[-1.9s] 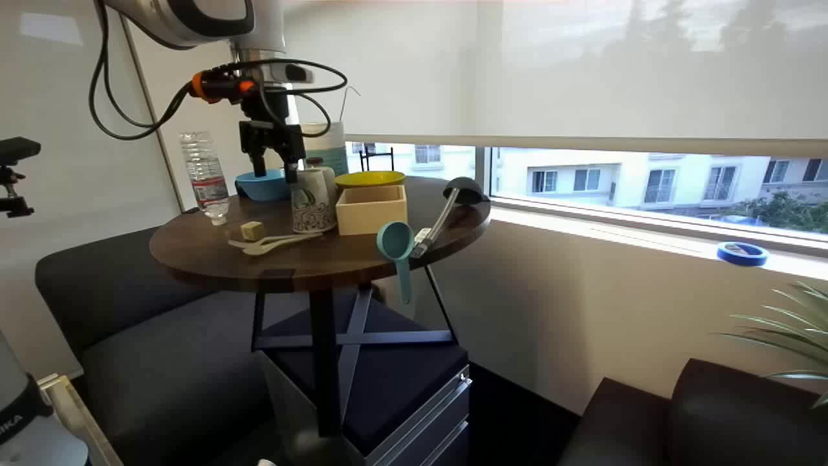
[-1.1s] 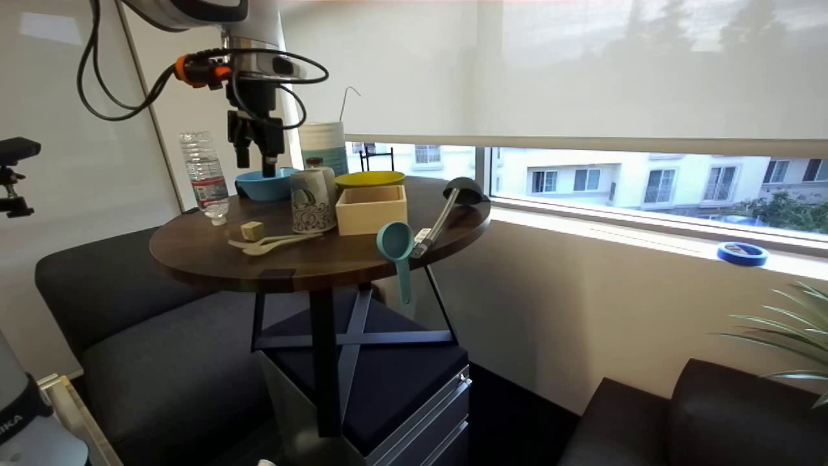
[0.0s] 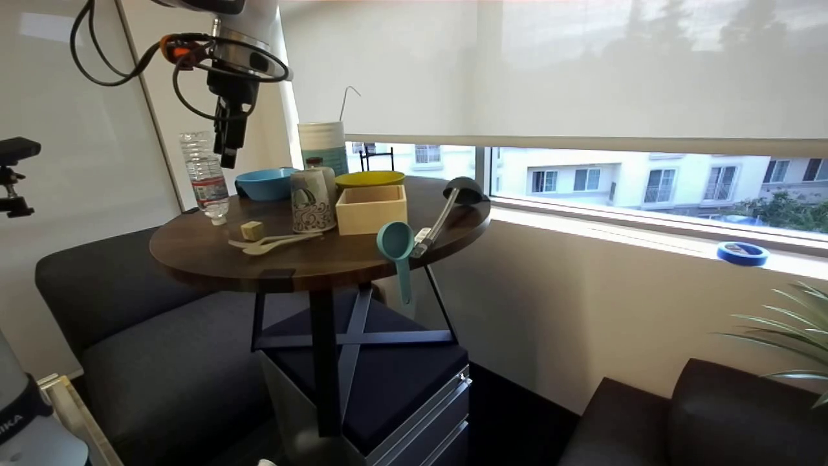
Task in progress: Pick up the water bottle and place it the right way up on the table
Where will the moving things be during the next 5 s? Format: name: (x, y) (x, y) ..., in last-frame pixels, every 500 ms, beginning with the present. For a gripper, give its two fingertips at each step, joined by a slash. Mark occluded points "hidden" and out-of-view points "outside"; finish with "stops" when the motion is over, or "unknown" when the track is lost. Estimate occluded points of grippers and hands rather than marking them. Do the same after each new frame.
gripper: (228, 168)/(221, 156) (216, 166)/(219, 154) (202, 172)/(220, 163) (200, 182)/(223, 172) (197, 185)/(223, 175) (196, 189)/(222, 180) (191, 189)/(216, 181) (195, 189)/(210, 184) (199, 188)/(211, 183) (198, 180)/(208, 176) (213, 191)/(224, 186)

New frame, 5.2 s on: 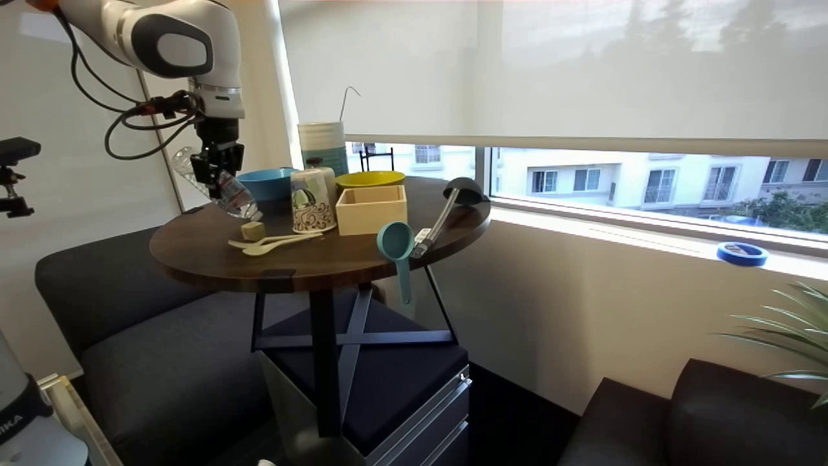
clear plastic water bottle: (215, 183) (215, 185) (221, 210) (221, 210) (220, 211) (219, 211) (219, 211) (219, 211) (217, 199) (215, 185) (223, 181)
gripper: (216, 198)/(228, 192) (216, 199)/(229, 193) (211, 204)/(228, 196) (212, 201)/(235, 189) (233, 200)/(252, 185) (243, 214)/(260, 197) (241, 218)/(257, 205) (243, 216)/(252, 209) (242, 203)/(249, 197) (239, 170)/(242, 165) (240, 148)/(242, 145)

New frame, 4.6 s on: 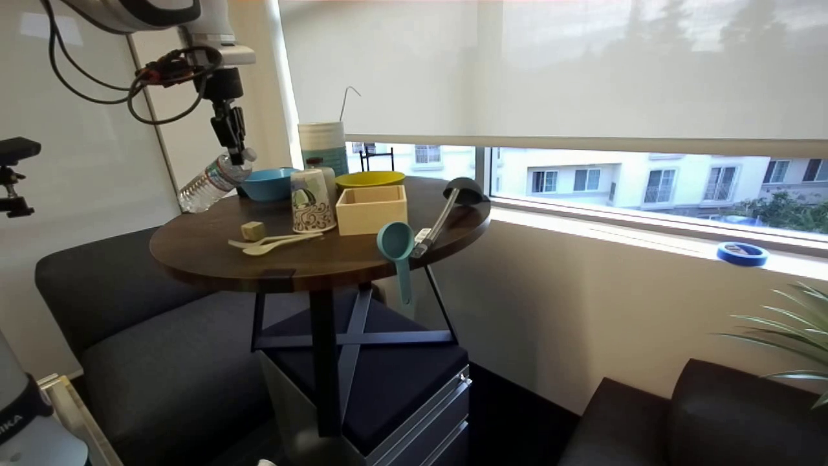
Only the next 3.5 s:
clear plastic water bottle: (215, 183) (226, 181) (236, 179) stops
gripper: (239, 164)/(242, 159) (241, 146)/(242, 144) (243, 146)/(243, 144) (243, 144)/(243, 143) (242, 142)/(241, 142) (239, 144)/(239, 144) (232, 133)/(231, 133) (233, 118)/(226, 114)

